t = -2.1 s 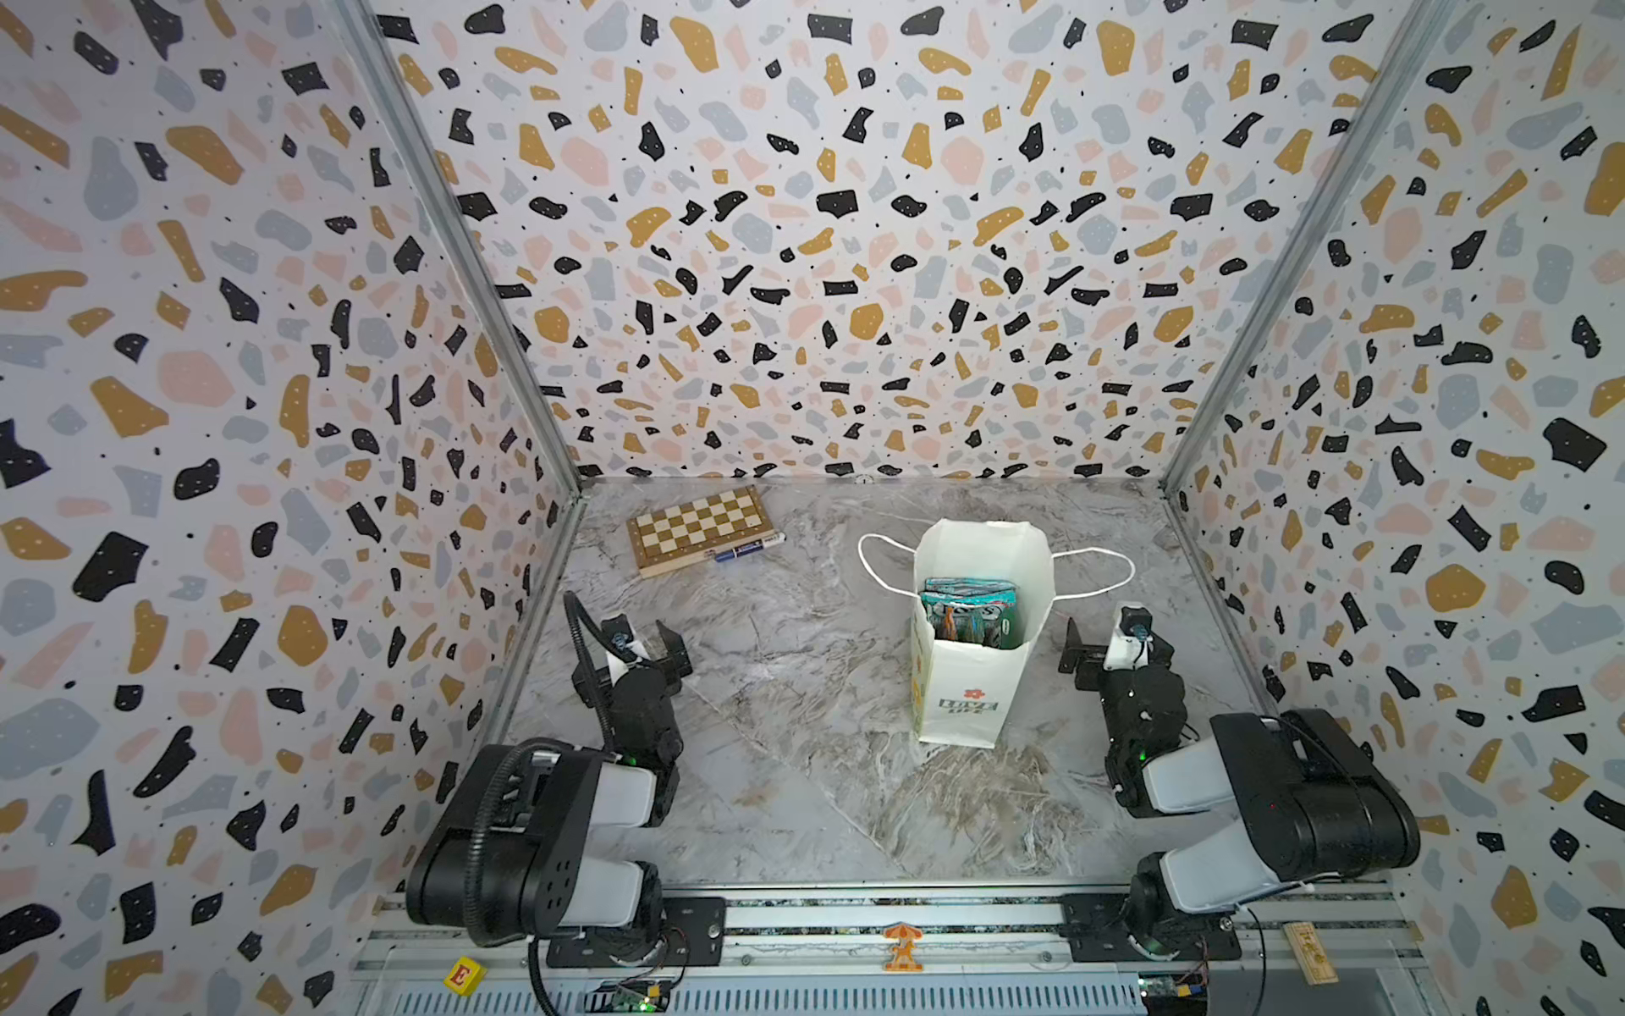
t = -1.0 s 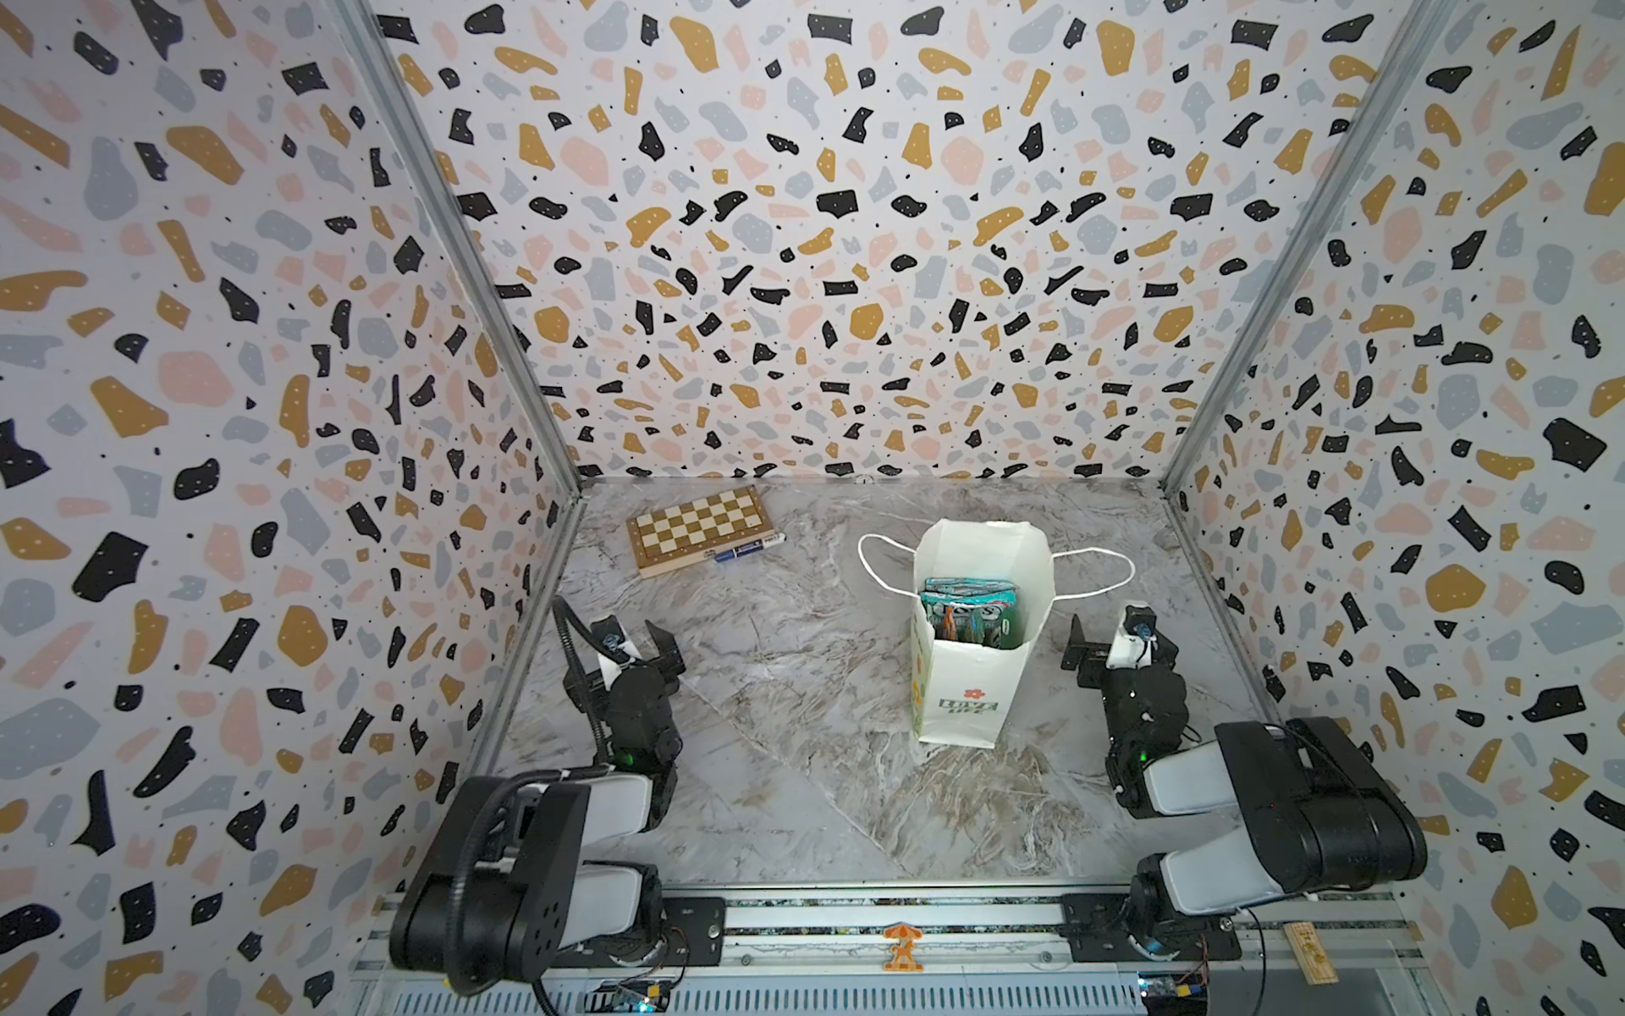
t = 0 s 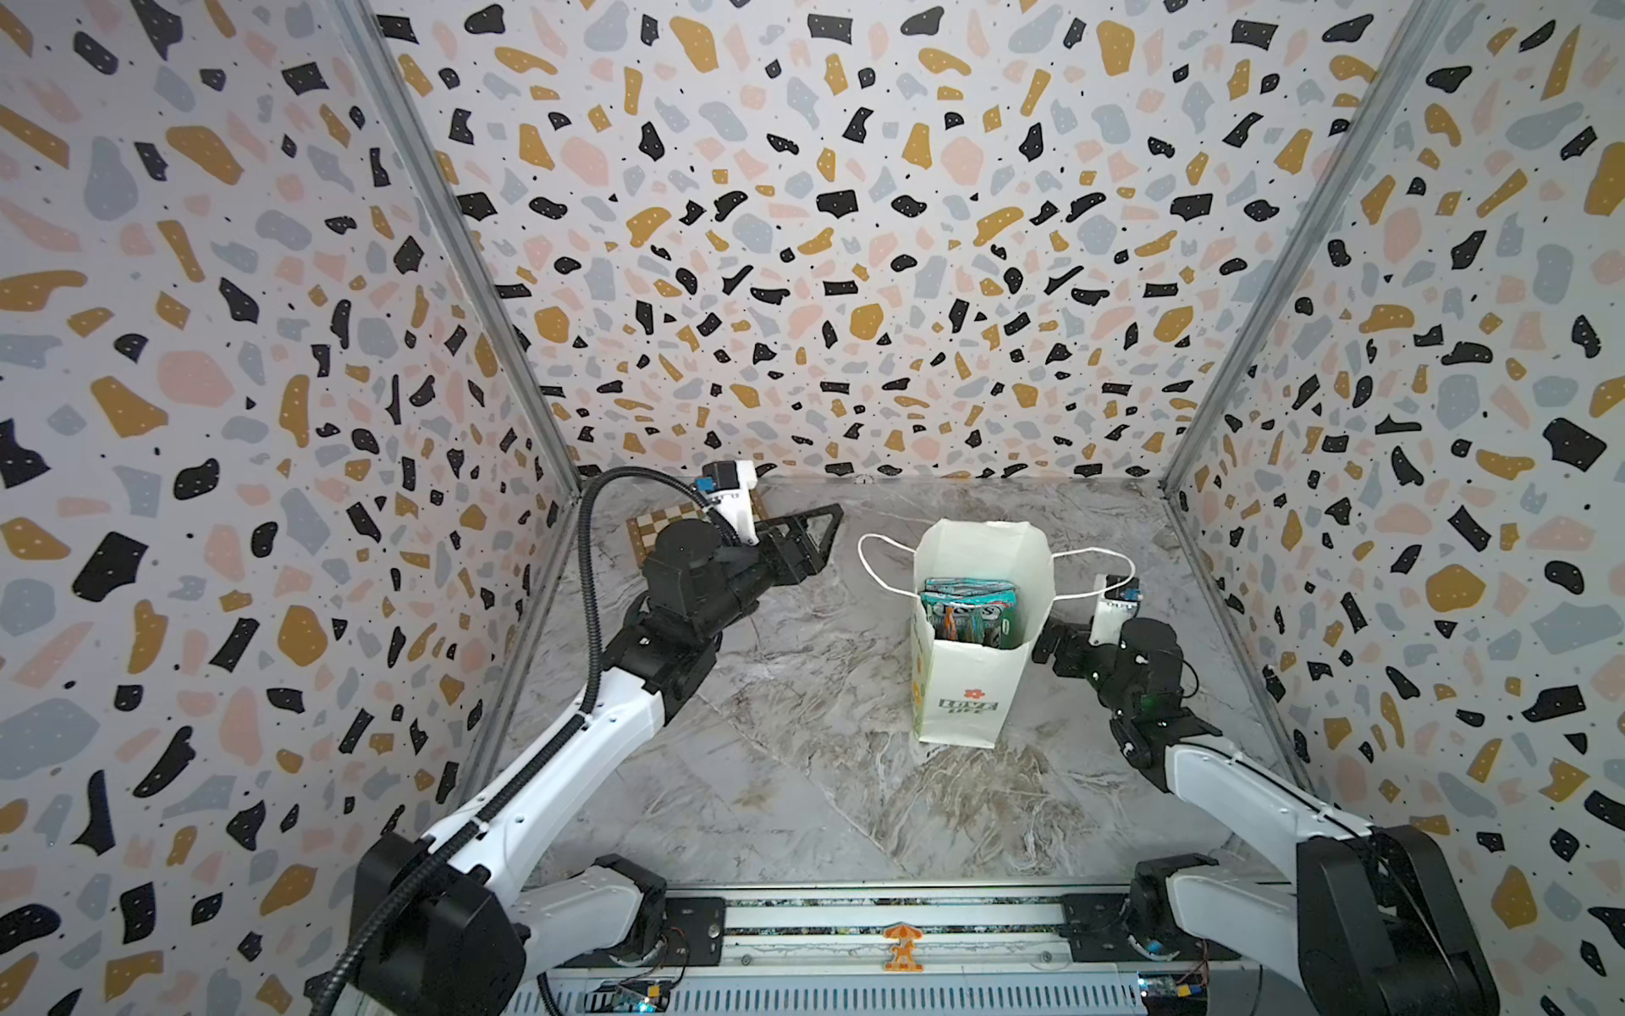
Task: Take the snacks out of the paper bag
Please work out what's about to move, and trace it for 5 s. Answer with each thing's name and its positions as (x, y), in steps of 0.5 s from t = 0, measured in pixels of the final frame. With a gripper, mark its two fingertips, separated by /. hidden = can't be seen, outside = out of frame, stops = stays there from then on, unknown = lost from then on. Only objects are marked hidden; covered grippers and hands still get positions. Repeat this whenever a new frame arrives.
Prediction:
white paper bag: (975, 632) (975, 632) (974, 632) (957, 630) (895, 620) (838, 609) (807, 607) (818, 610) (830, 622) (842, 634) (850, 645)
teal candy packet: (970, 612) (970, 612) (969, 612) (953, 610) (896, 601) (846, 595) (820, 602) (830, 607) (845, 621) (855, 630) (861, 633)
teal candy packet: (967, 625) (967, 625) (966, 625) (950, 623) (891, 613) (839, 605) (810, 610) (820, 615) (835, 627) (847, 636) (853, 639)
yellow-green candy packet: (967, 638) (967, 638) (966, 638) (950, 636) (887, 625) (831, 612) (802, 617) (812, 622) (828, 633) (839, 642) (845, 648)
orange candy packet: (957, 645) (957, 645) (957, 645) (942, 643) (880, 629) (823, 615) (792, 615) (802, 615) hidden hidden hidden
robot's left gripper: (800, 517)/(838, 510) (852, 534)/(877, 528) (874, 538)/(880, 536) (877, 516)/(878, 515) (850, 496)/(852, 496) (840, 481)/(841, 482) (836, 494)/(837, 494) (852, 511)/(853, 512) (885, 542)/(886, 543) (901, 555)/(901, 555) (898, 558)/(899, 559)
robot's right gripper: (1035, 612)/(1088, 618) (1029, 615)/(1082, 620) (1024, 623)/(1076, 627) (997, 640)/(1046, 641) (920, 668)/(961, 656) (846, 660)/(879, 645) (814, 665)/(846, 647) (905, 670)/(953, 662) (1020, 632)/(1078, 648) (985, 618)/(1037, 604) (898, 677)/(927, 638)

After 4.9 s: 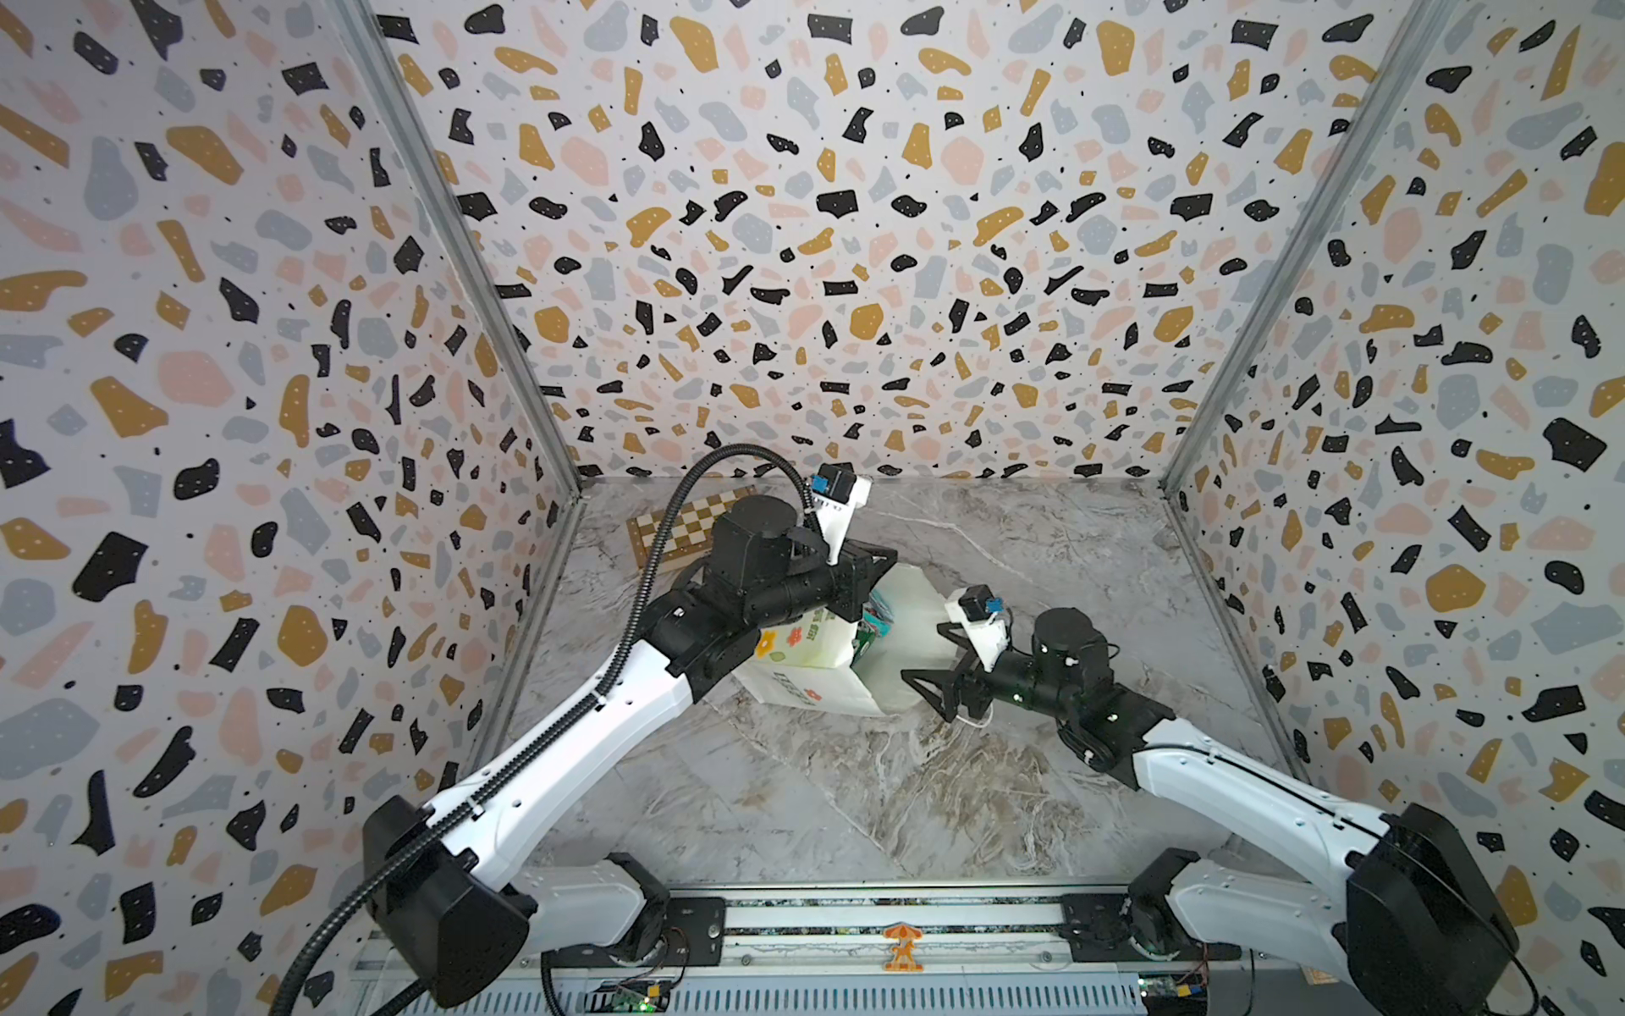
teal candy packet: (861, 632) (863, 638) (863, 638) (863, 638) (861, 640) (859, 640) (860, 640) (871, 635) (896, 625) (939, 638) (1028, 580)
robot's left gripper: (898, 558)/(899, 558) (900, 568)/(901, 569) (902, 575)/(903, 575) (903, 578)/(904, 578) (903, 580)/(904, 581) (902, 581)/(903, 581) (881, 566)/(883, 566) (870, 563)/(871, 563) stops
robot's right gripper: (905, 672)/(937, 631) (880, 679)/(902, 647) (878, 663)/(898, 641) (876, 644)/(890, 628) (873, 641)/(883, 629) (869, 633)/(870, 632) (875, 637)/(875, 636) (902, 642)/(902, 641) (936, 636)/(937, 636) (991, 612)/(992, 611) (1074, 572)/(1075, 572)

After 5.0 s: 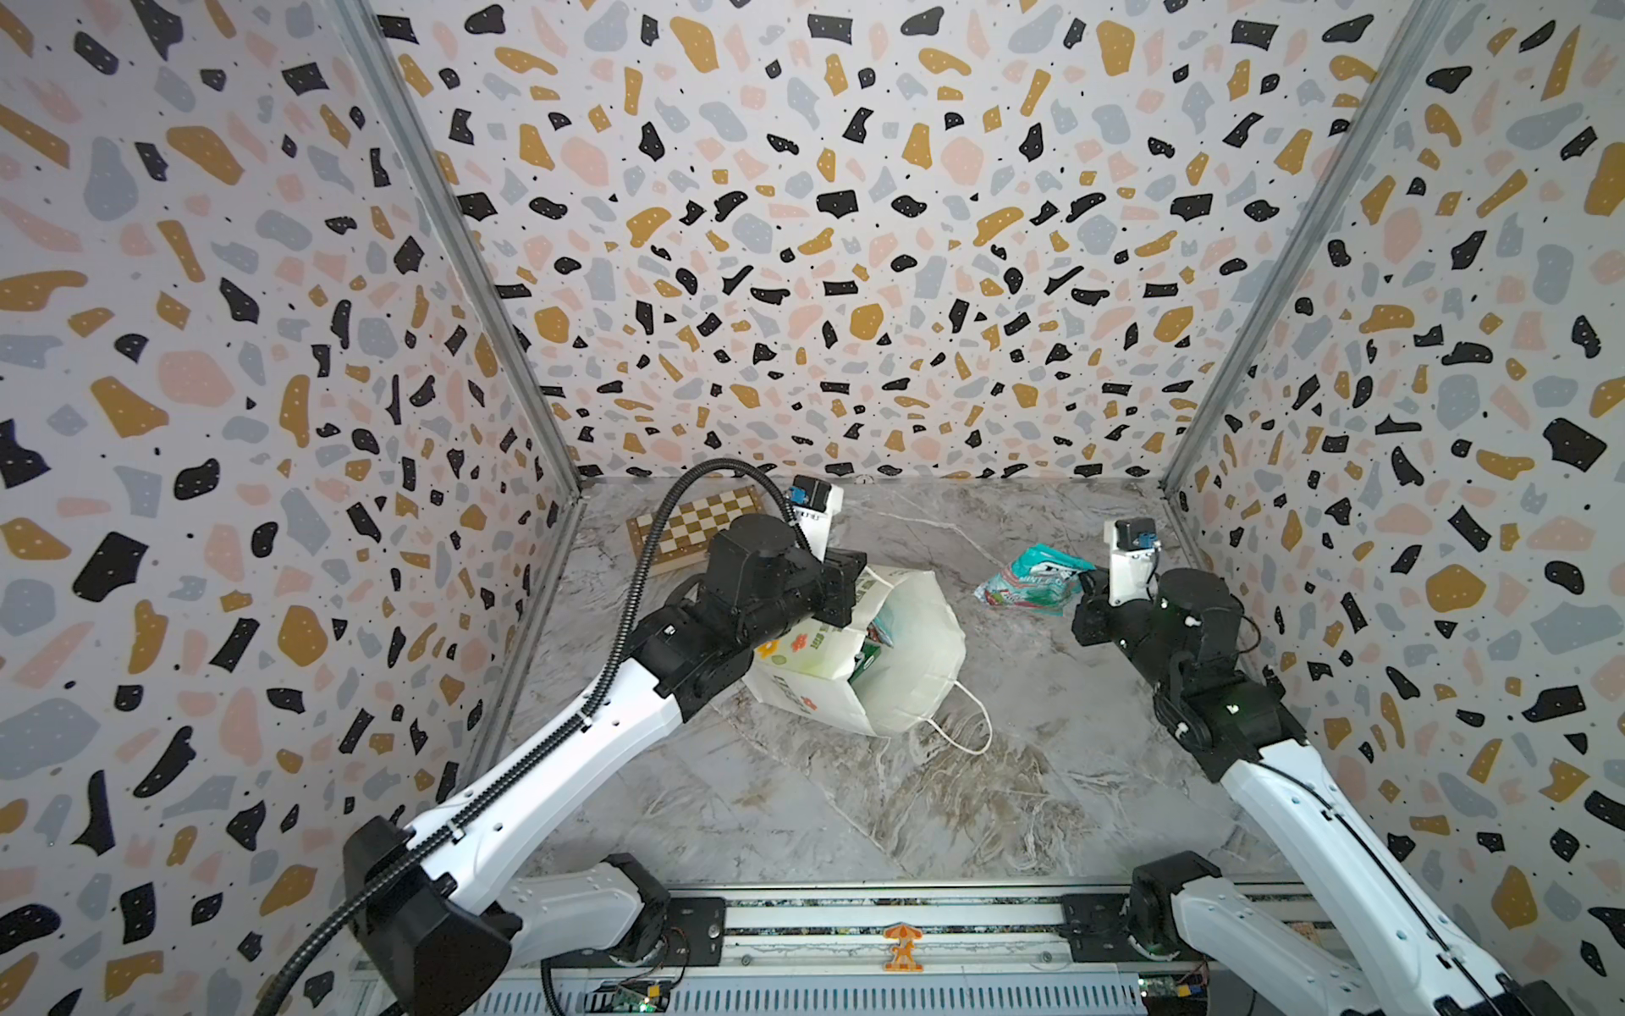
robot's right gripper: (1080, 570)/(1080, 570) (1052, 573)/(1053, 574) (1035, 582)/(1035, 583) (1032, 577)/(1033, 578) (1050, 575)/(1076, 590) (1029, 580)/(1058, 576) (941, 647)/(958, 615) (888, 683)/(905, 649) (878, 660)/(897, 633) (877, 644)/(890, 626) (869, 631)/(878, 619)

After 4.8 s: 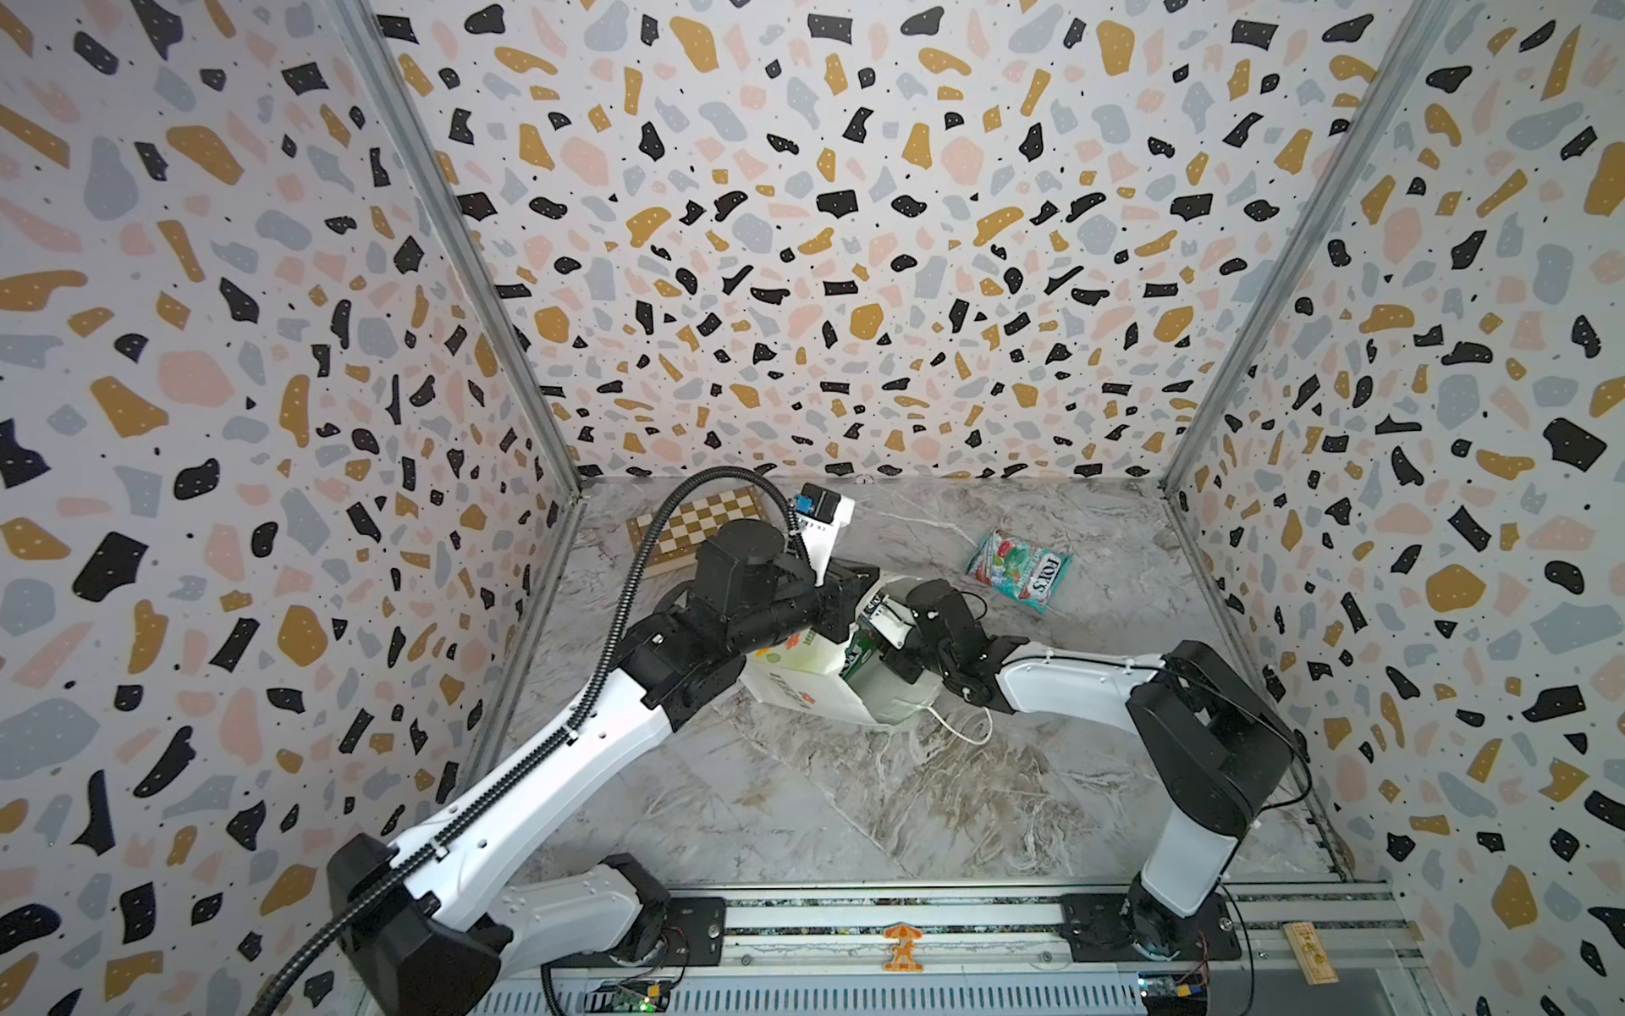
teal candy packet: (853, 645) (853, 645) (879, 647) (906, 649) (937, 641) (1014, 582) (1062, 577) (1079, 610) (1115, 597) (1106, 599) (1102, 601)
robot's left gripper: (879, 574)/(880, 575) (877, 574)/(878, 575) (864, 568)/(865, 569) stops
robot's right gripper: (871, 634)/(884, 618) (872, 624)/(872, 623) (897, 633)/(897, 633) (926, 628)/(926, 628) (973, 608)/(973, 608) (1067, 554)/(1067, 554) (1116, 563)/(1117, 563) (1118, 612)/(1118, 612) (1136, 627)/(1136, 627) (1125, 622)/(1133, 632) (1130, 603)/(1154, 626)

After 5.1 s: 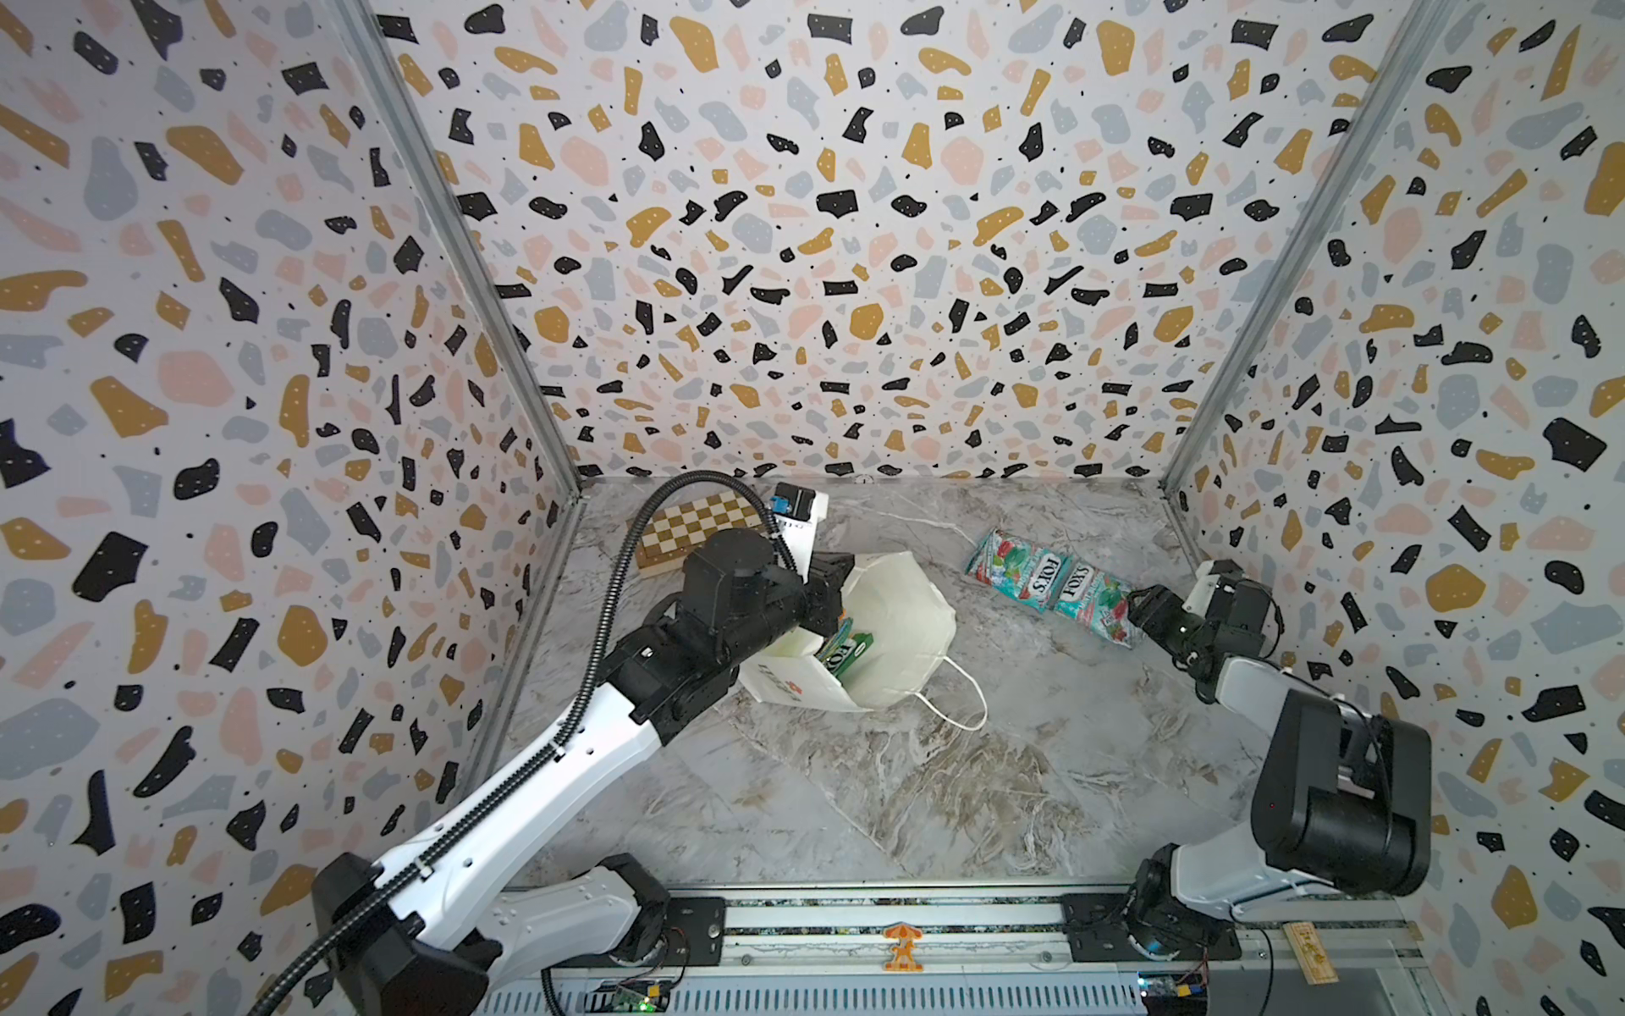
yellow-green candy packet: (840, 648) (843, 655) (845, 655) hidden hidden hidden hidden hidden hidden hidden (873, 650)
robot's left gripper: (854, 561)/(855, 562) (871, 574)/(872, 574) (877, 577)/(878, 578) (879, 578)/(879, 579) (885, 589)/(886, 590) (886, 596)/(887, 597) (886, 600)/(887, 601) (881, 597)/(883, 598) (860, 592)/(861, 593) (858, 592)/(859, 593) (870, 604)/(871, 605)
robot's right gripper: (1134, 592)/(1160, 614) (1054, 573)/(1081, 576) (928, 634)/(945, 615) (861, 689)/(876, 671) (849, 667)/(866, 661) (844, 648)/(856, 650) (835, 644)/(850, 648) (837, 645)/(838, 645) (852, 643)/(853, 643) (866, 630)/(866, 630) (886, 617)/(887, 617)

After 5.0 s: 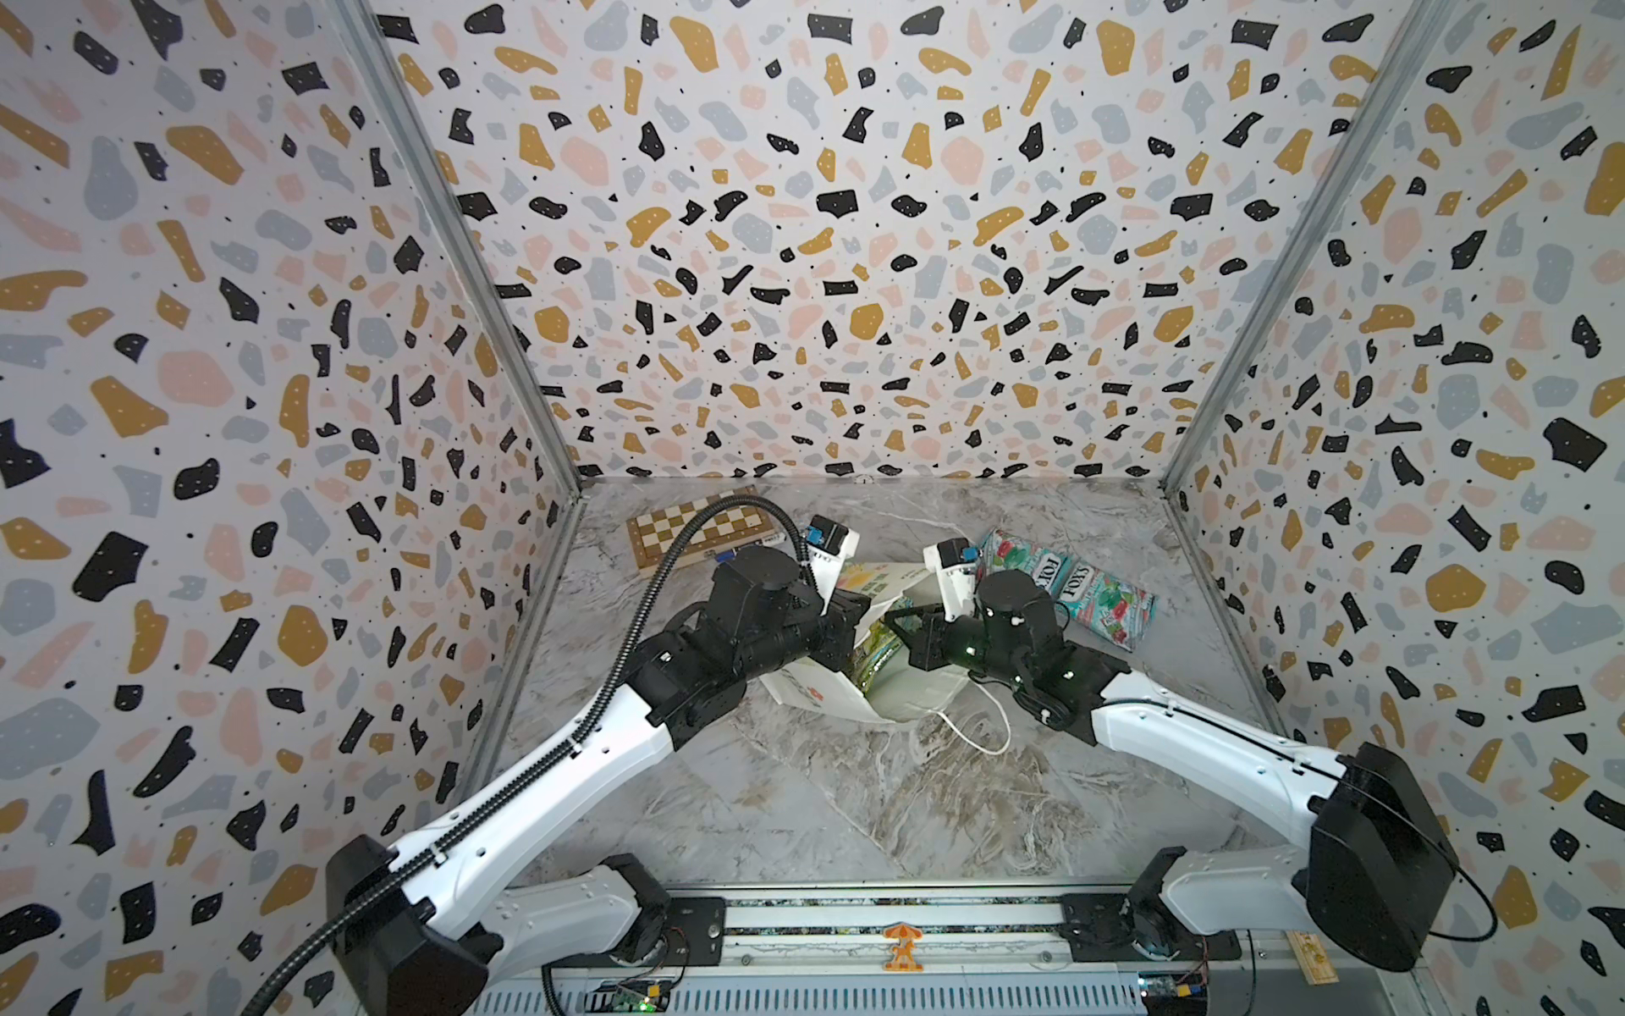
yellow-green candy packet: (873, 650) (907, 636) (1001, 583) (1070, 603) (1022, 621) (1002, 629) (996, 639) stops
robot's right gripper: (886, 617)/(887, 617) (925, 613)/(926, 613) (1023, 573)/(1024, 573) (1080, 585)/(1080, 585) (1025, 608)/(1026, 608) (1002, 619)/(1002, 619) (1022, 639)/(1022, 639) (1020, 637)/(1023, 637) (1022, 619)/(1052, 623) (981, 612)/(1003, 604) (913, 689)/(929, 668)

